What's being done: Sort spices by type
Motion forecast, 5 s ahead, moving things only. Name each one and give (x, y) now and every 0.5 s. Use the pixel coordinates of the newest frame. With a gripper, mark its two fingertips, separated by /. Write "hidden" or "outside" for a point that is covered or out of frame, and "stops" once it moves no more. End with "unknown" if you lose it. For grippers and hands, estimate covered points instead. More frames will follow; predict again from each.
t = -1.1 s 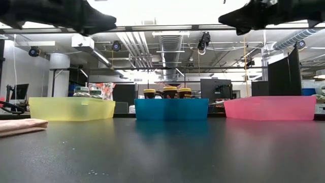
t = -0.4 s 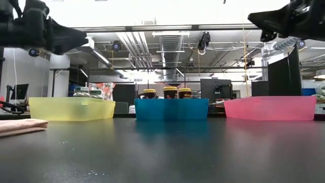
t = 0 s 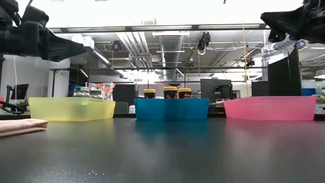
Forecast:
left gripper: (83, 45)/(86, 51) (83, 46)/(86, 51) (83, 47)/(86, 52) (84, 49)/(87, 54) (85, 52)/(87, 55) stops
right gripper: (263, 14)/(261, 18) (261, 35)/(259, 38) (261, 42)/(259, 46) stops

